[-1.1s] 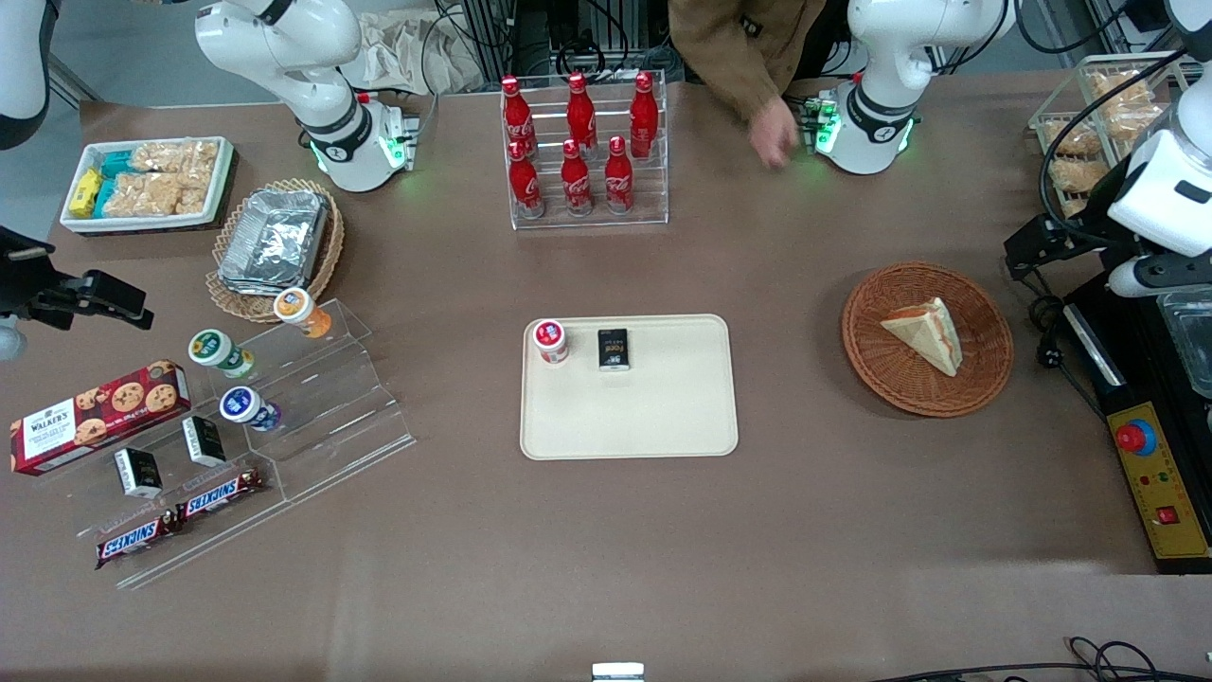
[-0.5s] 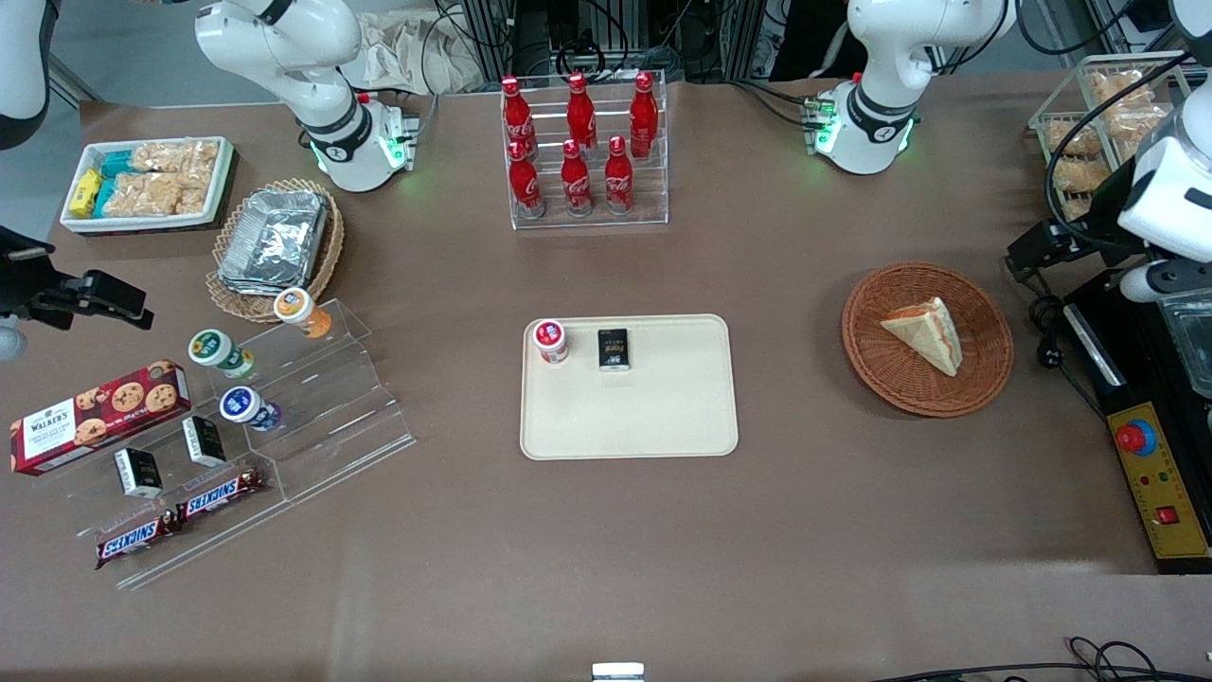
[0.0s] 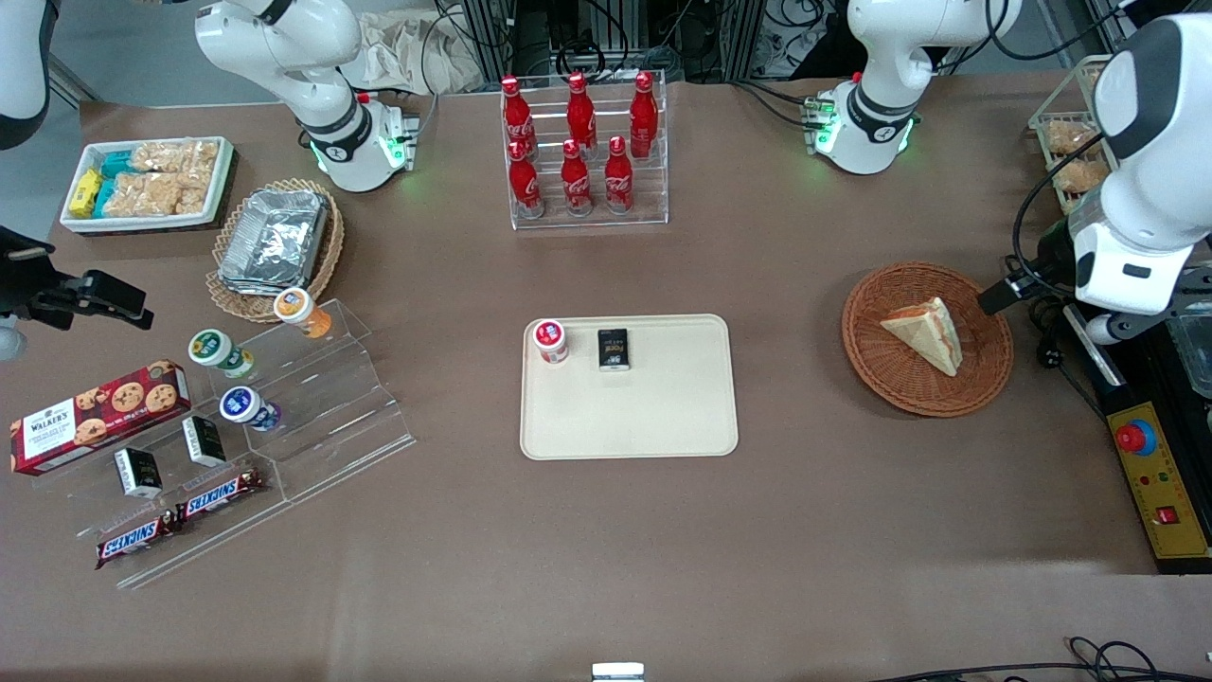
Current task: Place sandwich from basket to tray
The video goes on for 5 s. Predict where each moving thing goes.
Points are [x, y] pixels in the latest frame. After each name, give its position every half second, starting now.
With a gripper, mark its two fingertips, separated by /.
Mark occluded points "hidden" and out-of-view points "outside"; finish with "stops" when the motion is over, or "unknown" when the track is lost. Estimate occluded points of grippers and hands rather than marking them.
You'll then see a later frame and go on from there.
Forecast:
triangular wrapped sandwich: [926, 333] [926, 333] [926, 333] [926, 333] [927, 331] [918, 316] [888, 300] [857, 283] [799, 287] [717, 364] [708, 381]
gripper: [986, 309]/[1042, 277] [951, 336]/[984, 295] [949, 344]/[975, 303] [947, 346]/[967, 304] [931, 336]/[950, 296] [927, 325]/[934, 307] [935, 308]/[942, 299] [920, 261]/[933, 254] [778, 248]/[793, 248] [710, 329]/[722, 330] [703, 355]/[714, 356]

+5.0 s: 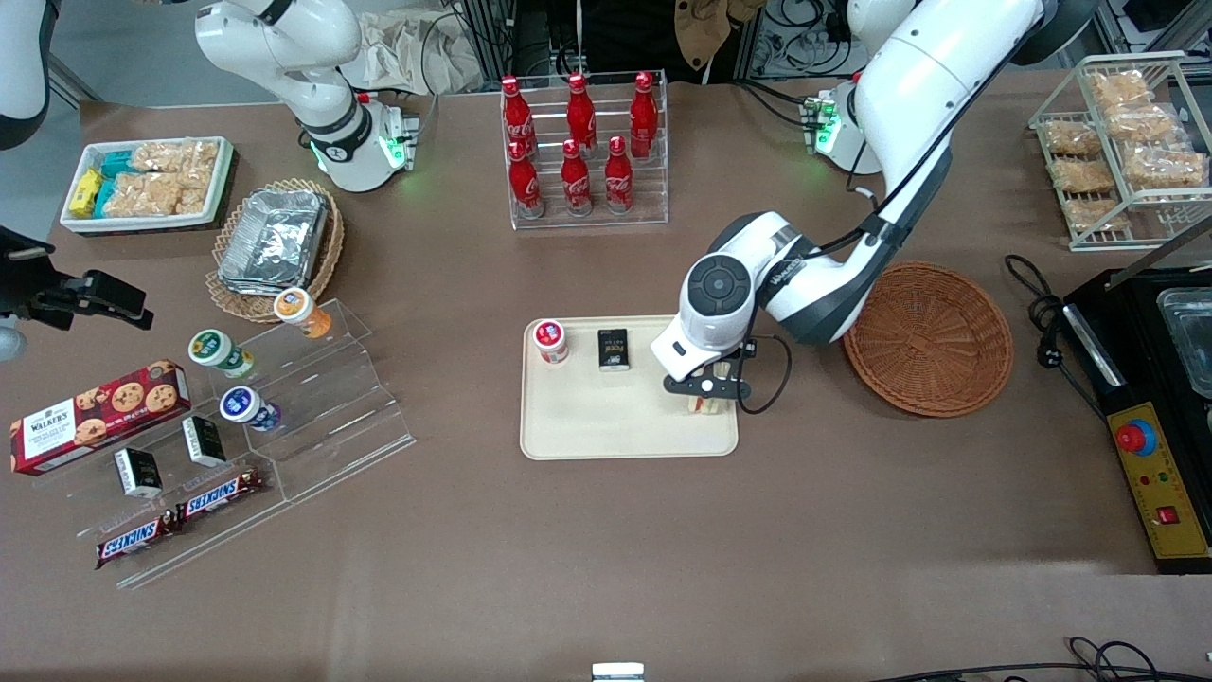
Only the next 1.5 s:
gripper: [703, 354]/[714, 355] [702, 362]/[722, 365] [682, 367]/[735, 368] [745, 345]/[811, 333]

